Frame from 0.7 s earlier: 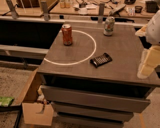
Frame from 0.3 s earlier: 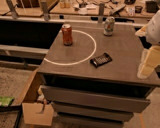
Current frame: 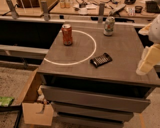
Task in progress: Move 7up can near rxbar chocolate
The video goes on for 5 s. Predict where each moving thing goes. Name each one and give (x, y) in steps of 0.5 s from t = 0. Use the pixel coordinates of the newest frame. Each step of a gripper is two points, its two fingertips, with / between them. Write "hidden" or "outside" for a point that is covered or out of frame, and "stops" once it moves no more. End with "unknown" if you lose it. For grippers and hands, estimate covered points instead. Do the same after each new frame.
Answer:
silver-green 7up can: (109, 26) (109, 26) (109, 26) (109, 26) (109, 26) (109, 26) (109, 26) (109, 26) (109, 26) (107, 26) (109, 23)
robot gripper: (140, 73)/(140, 66) (138, 58)/(140, 53) (134, 46)/(138, 41) (132, 45)/(136, 41) (126, 43)/(130, 39) (116, 40)/(120, 36) (108, 37)/(111, 34) (101, 35)/(106, 31) (98, 34)/(106, 29) (100, 32)/(106, 27) (104, 29)/(108, 24)

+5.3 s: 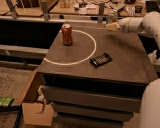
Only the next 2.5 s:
silver-green 7up can: (112, 20) (116, 24) (117, 31) (114, 36) (110, 41) (108, 42)
robot gripper: (107, 27)/(110, 22) (111, 31)/(114, 26) (112, 39)/(115, 33) (109, 43)/(112, 38) (105, 48)/(108, 42) (100, 52)/(106, 41)

